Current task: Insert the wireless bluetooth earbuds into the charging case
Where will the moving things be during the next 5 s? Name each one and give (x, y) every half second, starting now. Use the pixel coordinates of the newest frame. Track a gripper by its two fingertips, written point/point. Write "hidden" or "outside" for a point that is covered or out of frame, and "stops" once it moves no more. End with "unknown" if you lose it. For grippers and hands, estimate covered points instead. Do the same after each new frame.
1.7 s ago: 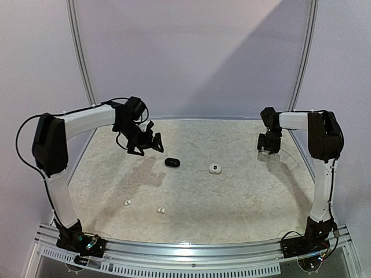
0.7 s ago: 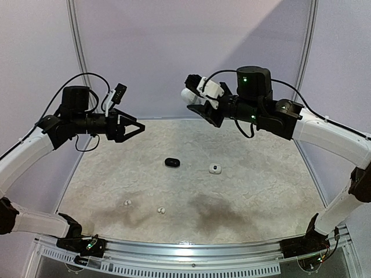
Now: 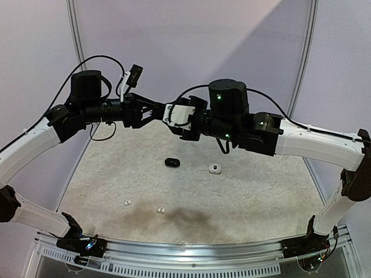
white oblong charging case: hidden hidden (146, 129) (143, 132) (142, 131) (142, 129) (141, 125) (139, 124) (137, 126) stops
robot's left gripper: (157, 105)/(164, 111) (151, 112)/(153, 113) (143, 121)/(144, 125) (141, 125)/(142, 130) (139, 123)/(139, 128) (135, 121)/(136, 134) (132, 132)/(133, 144) (135, 127)/(136, 137) (136, 130)/(136, 137) stops
robot's right gripper: (164, 120)/(167, 106) (153, 125)/(157, 110) (161, 133)/(170, 104) (150, 142)/(153, 128) (147, 135)/(149, 130) (146, 135)/(148, 130) (149, 128)/(150, 122) (147, 130)/(148, 124) (145, 130)/(146, 124) stops

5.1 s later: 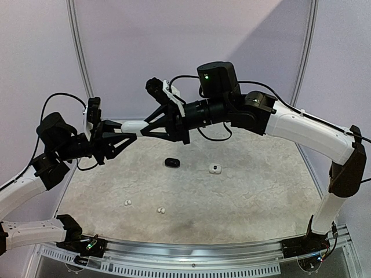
white oblong charging case: (135, 128) (136, 128) (137, 134) (138, 143) (136, 143) (124, 135) (119, 137) (120, 141) stops
robot's left gripper: (136, 130)/(136, 136) (136, 130)/(136, 137) (137, 135)/(137, 143) (137, 145)/(138, 154) (136, 147)/(138, 153) (125, 139)/(128, 142) (117, 140)/(119, 143) (119, 145)/(121, 148) stops
robot's right gripper: (143, 131)/(144, 125) (142, 134)/(145, 121) (140, 139)/(143, 126) (141, 137)/(144, 126) (143, 135)/(147, 123) (149, 128)/(155, 121) (160, 191)/(163, 186) (162, 202)/(165, 198) (161, 207)/(164, 204) (160, 210)/(163, 206) (160, 218)/(162, 214)

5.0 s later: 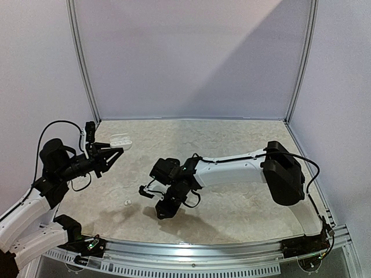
white oblong charging case: (121, 142) (122, 144) (129, 156) (134, 162) (136, 164) (136, 162) (137, 161) (136, 159) (136, 157) (134, 154) (109, 139)
white earbud: hidden hidden hidden (146, 152) (141, 154) (132, 156) (129, 159) (130, 159) (129, 157) (129, 154) (104, 139)
robot's left gripper: (120, 146)/(122, 150) (121, 147)/(123, 151) (129, 158)/(129, 165) (135, 167)/(133, 175) (135, 165)/(134, 173) (136, 162)/(135, 170) (136, 161)/(136, 169) (137, 161)/(136, 169) (137, 160)/(137, 167) (134, 156)/(135, 161) (107, 139)/(111, 140)
robot's right gripper: (160, 218)/(162, 214) (162, 220)/(163, 218) (172, 178)/(173, 176) (154, 152)/(155, 150) (140, 155)/(140, 154) (129, 155)/(129, 154) (129, 158)/(129, 157) (130, 159)/(130, 158) (131, 165)/(131, 155) (121, 148)/(124, 134) (121, 147)/(135, 126)

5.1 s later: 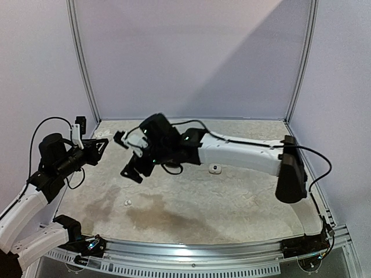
white oblong charging case: (103, 136) (103, 136) (103, 136) (108, 137) (114, 138) (127, 160) (133, 178) (134, 181) stops
white earbud: (99, 136) (99, 136) (99, 136) (104, 137) (109, 138) (121, 160) (127, 178) (128, 182) stops
white earbud: (128, 203) hidden hidden hidden hidden hidden hidden (199, 210) hidden hidden hidden
robot's left gripper: (103, 140)/(107, 141) (102, 140)/(107, 141) (103, 141)/(107, 141) (103, 141)/(107, 141) (109, 141)/(113, 142) (129, 161)/(128, 168) (134, 182)/(131, 189) stops
robot's right gripper: (122, 174)/(134, 154) (123, 208)/(129, 192) (125, 205)/(129, 197) (132, 205)/(133, 201) (168, 208)/(169, 204) (194, 210)/(197, 206) (196, 211)/(203, 203) (190, 198)/(200, 190) (202, 203)/(209, 201) (199, 209)/(205, 209) (198, 210)/(203, 210)

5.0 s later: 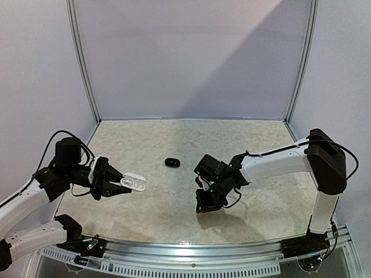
white oblong charging case: (133, 182) (133, 183) (133, 182) (133, 183) (133, 183) (133, 183) (133, 182) (133, 182) (133, 182) (135, 176) (136, 169)
white earbud: (128, 182) (127, 184) (127, 184) (127, 184) (127, 184) (127, 185) (127, 183) (127, 183) (127, 183) (128, 176) (130, 170)
white earbud: hidden hidden hidden (235, 205) (237, 209) (237, 210) hidden hidden hidden (206, 164) (177, 150)
robot's left gripper: (133, 183)/(131, 190) (133, 183)/(131, 191) (132, 183)/(131, 191) (132, 183)/(131, 191) (132, 183)/(131, 192) (132, 184)/(131, 192) (132, 182)/(130, 190) (132, 183)/(130, 191) (132, 183)/(131, 191) (133, 177)/(132, 185) (135, 171)/(134, 179)
robot's right gripper: (198, 210)/(203, 210) (196, 208)/(199, 208) (226, 200)/(229, 199) (231, 204)/(237, 200) (224, 206)/(231, 201) (241, 213)/(243, 204) (244, 217)/(241, 211) (238, 212)/(237, 207) (237, 207)/(237, 205) (226, 191)/(226, 190) (179, 142)/(179, 141)

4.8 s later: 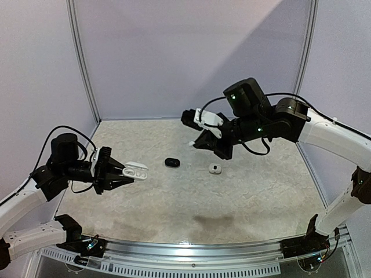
white oblong charging case: (135, 171) (137, 166) (138, 166) (139, 166) (139, 165) (139, 163) (139, 155) (140, 148) (143, 163) (143, 169) (143, 169)
white earbud: (129, 172) (132, 167) (132, 167) (133, 167) (134, 166) (133, 166) hidden hidden hidden hidden hidden
white earbud: (192, 144) (144, 164) (144, 167) (144, 168) (144, 167) (144, 166) hidden hidden hidden hidden hidden
robot's left gripper: (134, 172)/(133, 180) (137, 167)/(137, 175) (138, 167)/(137, 175) (138, 167)/(138, 175) (139, 165)/(139, 173) (136, 162)/(137, 170) (130, 152)/(133, 159) (136, 151)/(140, 151) (141, 165)/(145, 163) (122, 168)/(140, 161) (84, 157)/(104, 159)
robot's right gripper: (195, 147)/(195, 146) (148, 164)/(148, 163) (148, 166)/(148, 165) (148, 168)/(148, 165) (149, 171)/(150, 162) (160, 140)/(165, 127) (163, 139)/(170, 126) (196, 146)/(218, 136) (208, 157)/(232, 151) (236, 147)/(258, 151) (288, 142)/(306, 154)

